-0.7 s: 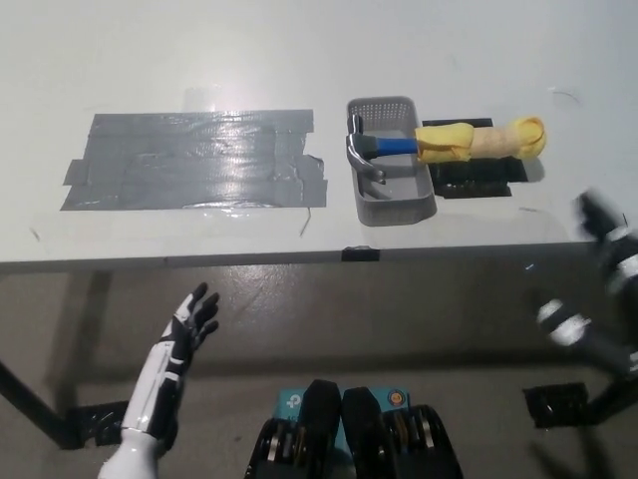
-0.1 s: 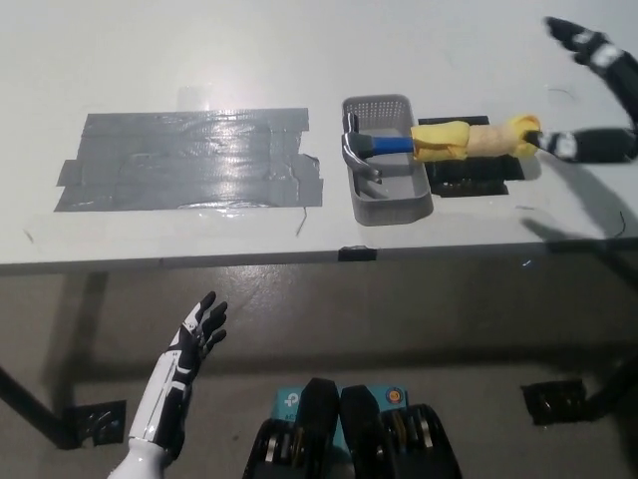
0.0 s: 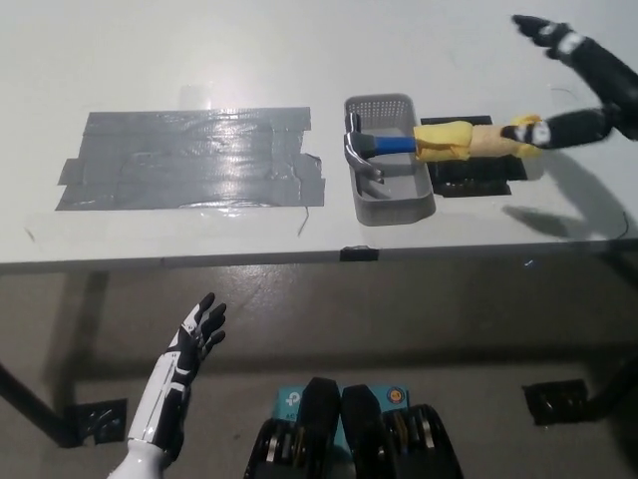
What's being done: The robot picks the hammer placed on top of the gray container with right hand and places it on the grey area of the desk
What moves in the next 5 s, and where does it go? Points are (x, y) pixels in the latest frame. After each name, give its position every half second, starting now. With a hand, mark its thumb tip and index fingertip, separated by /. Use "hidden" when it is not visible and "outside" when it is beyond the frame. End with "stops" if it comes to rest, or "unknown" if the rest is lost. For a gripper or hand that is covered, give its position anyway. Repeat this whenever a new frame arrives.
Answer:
hammer with yellow-wrapped handle: (445, 143) (450, 143) (449, 143) (448, 143) (448, 143) (447, 145) (448, 146) (446, 113) (400, 61) (281, 69) (211, 123)
left robot hand: (183, 327)/(211, 294) (177, 324)/(206, 290) (174, 323)/(204, 288) (173, 322)/(203, 287) (172, 320)/(202, 284) (172, 319)/(202, 283) (172, 318)/(203, 282) (172, 313)/(203, 279) (170, 311)/(202, 277) (178, 313)/(209, 278) (190, 307)/(222, 273)
right robot hand: (501, 132)/(513, 18) (480, 150)/(455, 73) (476, 168)/(447, 98) (475, 183)/(448, 113) (473, 184)/(445, 116) (470, 186)/(451, 128) (469, 176)/(447, 123) (465, 145)/(446, 89) (424, 99)/(402, 37) (317, 110)/(284, 46) (251, 161)/(223, 99)

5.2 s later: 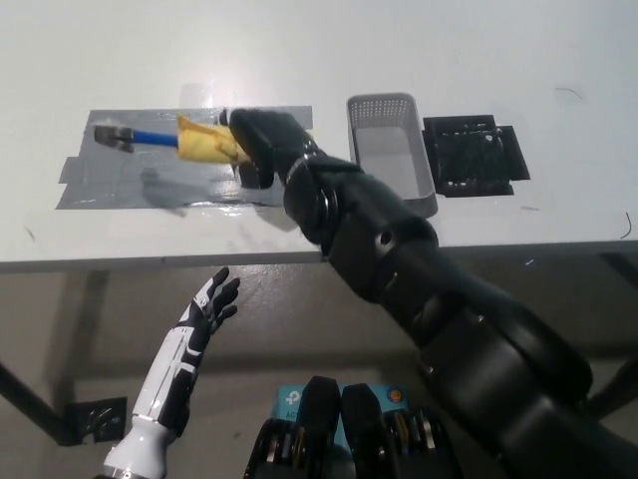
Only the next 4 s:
hammer with yellow-wrapped handle: (203, 145) (228, 184) (246, 169) (249, 163) stops
left robot hand: (194, 303)/(226, 268) (195, 297)/(228, 263) (200, 291)/(232, 258) (200, 284)/(232, 251) (199, 276)/(231, 244) (198, 249)/(229, 218) (172, 243)/(203, 211) (158, 301)/(187, 267) (148, 322)/(176, 287)
right robot hand: (242, 181)/(221, 120) (267, 215)/(234, 158) (278, 219)/(254, 141) outside (378, 11)/(459, 0) (482, 62)/(546, 0) (494, 286)/(560, 178) (466, 360)/(524, 252) (441, 377)/(496, 279)

